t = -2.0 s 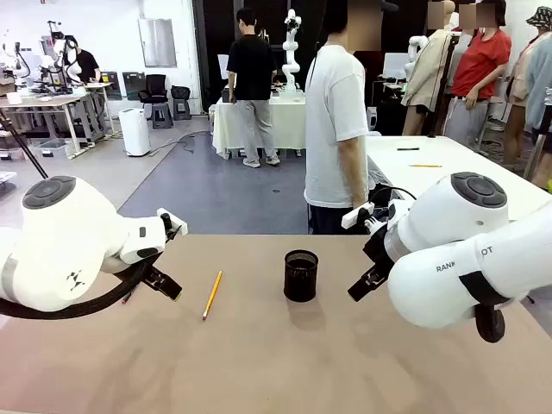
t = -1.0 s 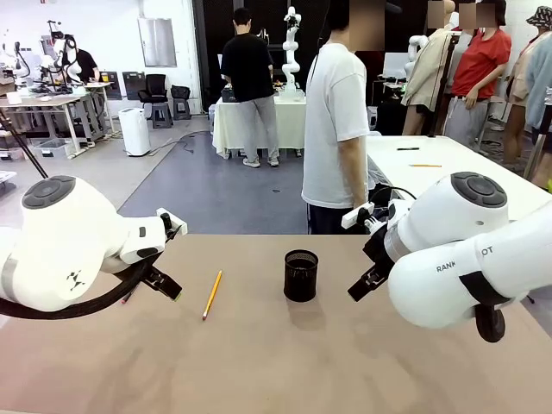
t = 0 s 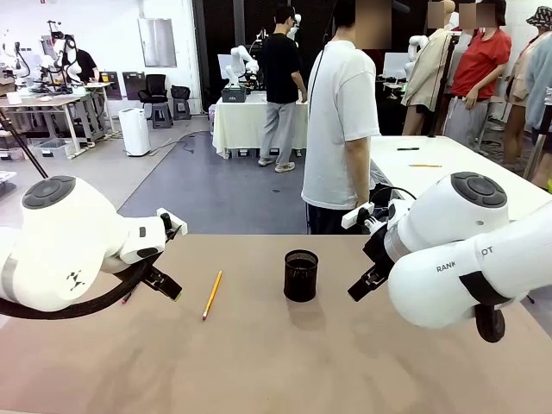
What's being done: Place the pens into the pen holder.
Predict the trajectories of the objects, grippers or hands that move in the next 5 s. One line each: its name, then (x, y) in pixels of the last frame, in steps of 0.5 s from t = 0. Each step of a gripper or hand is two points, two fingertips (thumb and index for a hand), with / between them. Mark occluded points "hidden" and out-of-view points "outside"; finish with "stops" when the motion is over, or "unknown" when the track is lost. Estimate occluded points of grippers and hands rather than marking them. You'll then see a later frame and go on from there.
robot's left gripper: (177, 297)/(150, 279) (178, 298)/(151, 280) (191, 297)/(168, 282) (172, 259)/(158, 243) (163, 226)/(152, 209) (162, 227)/(150, 209) (143, 211)/(136, 193) (122, 180)/(117, 162) (119, 170)/(114, 152) stops
robot's right gripper: (379, 277)/(352, 297) (379, 277)/(351, 297) (363, 275)/(338, 294) (380, 246)/(365, 264) (403, 219)/(395, 240) (403, 220)/(395, 242) (414, 182)/(408, 203) (431, 147)/(426, 166) (441, 144)/(436, 162) stops

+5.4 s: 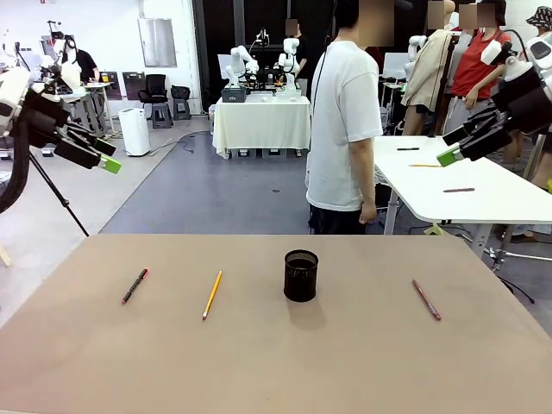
yellow pencil: (425, 166) (425, 166) (425, 166) (425, 166) (425, 166) (425, 166) (425, 166) (425, 166) (424, 154) (422, 139) (420, 125)
black pen with red cap: (408, 149) (408, 149) (408, 149) (408, 148) (405, 143) (396, 139) (393, 142) (399, 146) (403, 143) (407, 138) (411, 133)
hand on the left: (375, 218)/(369, 223) (373, 218)/(367, 223) (367, 218)/(361, 223) (362, 219)/(355, 222) (371, 204)/(366, 209) (392, 143)/(396, 151) (397, 138)/(400, 145) (406, 142)/(410, 148) (410, 140)/(415, 145) (413, 136)/(418, 141) (416, 133)/(422, 137)
hand on the right: outside outside (391, 142)/(399, 142) (404, 146)/(412, 147) (400, 144)/(408, 143) (393, 137)/(399, 135) (389, 137)/(395, 139) (408, 143)/(414, 144) (415, 138)/(421, 138) (418, 131)/(423, 130) (420, 123)/(426, 122)
robot's left gripper: (119, 170)/(114, 152) (119, 170)/(114, 152) (119, 170)/(114, 152) (119, 170)/(114, 152) (120, 178)/(114, 160) (147, 251)/(133, 229) (162, 268)/(144, 247) (170, 273)/(147, 253) (196, 276)/(168, 260) (210, 284)/(178, 273) (227, 285)/(194, 277)

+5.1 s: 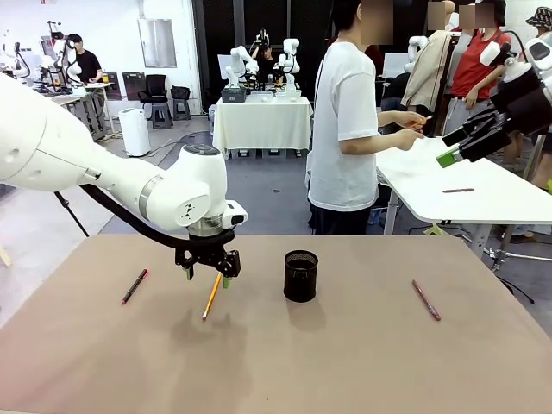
yellow pencil: (212, 295) (212, 295) (212, 295) (212, 295) (214, 295) (216, 268) (233, 230) (249, 208) (262, 198) (276, 188) (287, 201)
yellow pencil: (420, 122) (404, 126) (402, 129) (400, 128) hidden (390, 129) (386, 128) (384, 127) (382, 127) (380, 127) (364, 133)
black pen with red cap: (412, 132) (401, 128) (401, 130) (400, 130) hidden (387, 130) (384, 130) (383, 129) (382, 128) (381, 128) (364, 135)
dark red pen: (459, 190) (459, 190) (459, 190) (459, 190) (459, 190) (438, 159) (402, 137) (385, 129) (382, 129) (380, 130) (364, 136)
hand on the left: (417, 132)/(423, 136) (405, 124)/(413, 128) (404, 128)/(409, 131) (405, 127)/(411, 131) (458, 193)/(466, 191) (442, 153)/(445, 158) (405, 131)/(406, 136) (387, 124)/(389, 129) (387, 124)/(389, 129) (386, 125)/(390, 129) (368, 130)/(371, 135)
hand on the right: (421, 122)/(426, 120) (402, 124)/(409, 126) (398, 127)/(405, 129) (398, 127)/(405, 128) outside (389, 126)/(393, 129) (384, 124)/(389, 127) (381, 123)/(386, 126) (380, 123)/(386, 125) (380, 123)/(386, 124) (365, 130)/(367, 133)
robot's left gripper: (227, 286)/(194, 278) (229, 289)/(197, 281) (234, 287)/(205, 282) (226, 289)/(213, 286) (221, 288)/(218, 287) (223, 266)/(221, 266) (242, 219)/(241, 220) (243, 187)/(243, 187) (243, 189)/(242, 189) (276, 177)/(275, 176) (302, 193)/(301, 192)

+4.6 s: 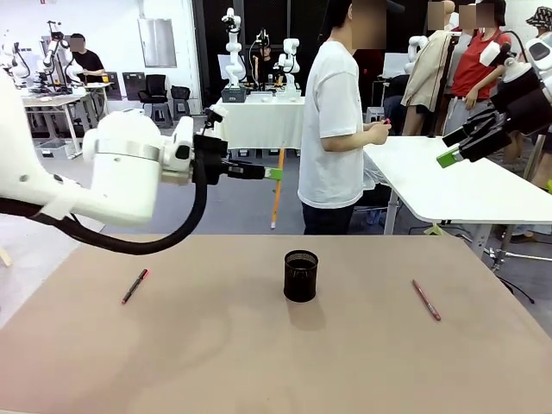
yellow pencil: (279, 186) (289, 205) (300, 224) (305, 229) (305, 226) (304, 224) (301, 231) (305, 257) stops
yellow pencil: (379, 127) (360, 134) (340, 142) (337, 147) (346, 150) (349, 152) (342, 154) (335, 158) (308, 183) (282, 208) (291, 256)
black pen with red cap: (381, 128) (360, 137) (338, 146) (335, 151) (343, 153) (346, 155) (340, 155) (340, 157) (347, 164) (353, 171) (352, 172)
dark red pen: (379, 130) (360, 138) (341, 145) (339, 150) (349, 151) (351, 154) (346, 155) (345, 157) (351, 163) (356, 170) (356, 170)
hand on the left: (386, 125)/(390, 129) (363, 132)/(367, 136) (340, 138)/(344, 144) (335, 142)/(341, 149) (344, 144)/(350, 151) (346, 146)/(353, 153) (338, 147)/(346, 154) (331, 150)/(338, 158) (304, 169)/(305, 176) (278, 187)/(273, 193) (286, 235)/(284, 241)
hand on the right: (379, 123)/(386, 124) (361, 131)/(363, 135) (343, 139)/(340, 146) (341, 144)/(335, 151) (351, 148)/(344, 154) (353, 151)/(346, 156) (346, 153)/(339, 158) (345, 155)/(338, 160) (349, 161)/(343, 168) (353, 166)/(348, 175) (352, 167)/(346, 175)
robot's left gripper: (284, 176)/(283, 175) (304, 199)/(303, 198) (308, 216)/(307, 215) (305, 222)/(304, 221) (306, 216)/(305, 215) (308, 217)/(305, 214) (305, 215)/(298, 208) (305, 208)/(295, 198) (298, 194)/(288, 185) (257, 204)/(250, 195) (209, 211)/(206, 199)

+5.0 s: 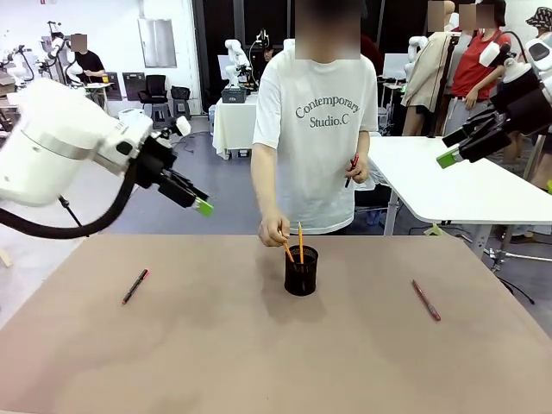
black pen with red cap: (135, 286) (135, 286) (135, 286) (135, 286) (135, 286) (135, 286) (135, 286) (135, 286) (135, 286) (135, 282) (149, 258)
black pen with red cap: (352, 172) (345, 171) (321, 173) (297, 175) (291, 226) (300, 260) (303, 266) stops
dark red pen: (356, 170) (353, 169) (350, 169) (347, 169) (354, 170) (356, 174) (349, 175) (338, 174) (298, 211) (293, 256) (294, 261)
hand on the left: (286, 235)/(284, 241) (296, 170)/(289, 179) (292, 165)/(287, 174) (288, 160)/(284, 168) (287, 209)/(285, 218) (300, 200)/(297, 208) (315, 173)/(310, 180) (333, 169)/(328, 175) (295, 193)/(290, 198) (288, 211)/(284, 219) (301, 189)/(296, 197)
hand on the right: (352, 167)/(346, 175) (348, 165)/(340, 173) (344, 163)/(340, 173) (340, 161)/(340, 172) (349, 164)/(349, 173) (352, 170)/(350, 178) (350, 171)/(346, 178) (345, 170)/(342, 177) (358, 186)/(358, 195) (362, 221)/(364, 229) (368, 227)/(370, 235)
robot's left gripper: (209, 211)/(206, 199) (173, 204)/(155, 194) (139, 230)/(114, 214) (142, 229)/(117, 213) (134, 254)/(105, 239) (148, 266)/(119, 256) (151, 276)/(122, 269) (152, 283)/(124, 275) (147, 285)/(130, 280) (141, 282)/(137, 281) (157, 257)/(153, 257)

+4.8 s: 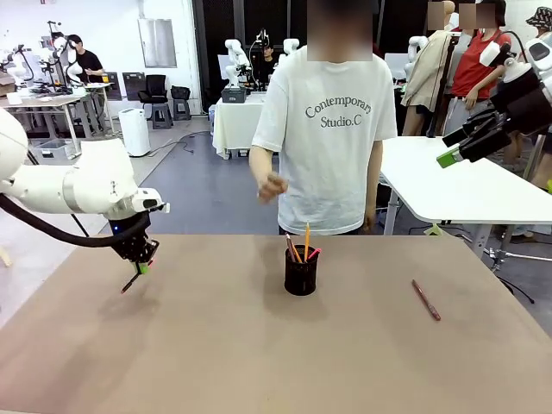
black pen with red cap: (136, 276) (169, 232) (178, 214) (186, 197) (222, 175) (261, 170) (287, 190) (295, 199) (299, 205) (303, 214) (306, 227)
hand on the left: (285, 183)/(281, 191) (323, 199)/(317, 206) outside outside outside outside outside outside outside outside outside
robot's left gripper: (146, 271)/(142, 270) (175, 230)/(172, 231) (189, 186)/(188, 187) (193, 186)/(193, 187) (220, 169)/(218, 169) (266, 158)/(264, 158) (292, 186)/(290, 184) (297, 193)/(295, 190) (299, 196)/(297, 194) (306, 208)/(304, 205) (310, 222)/(308, 220)

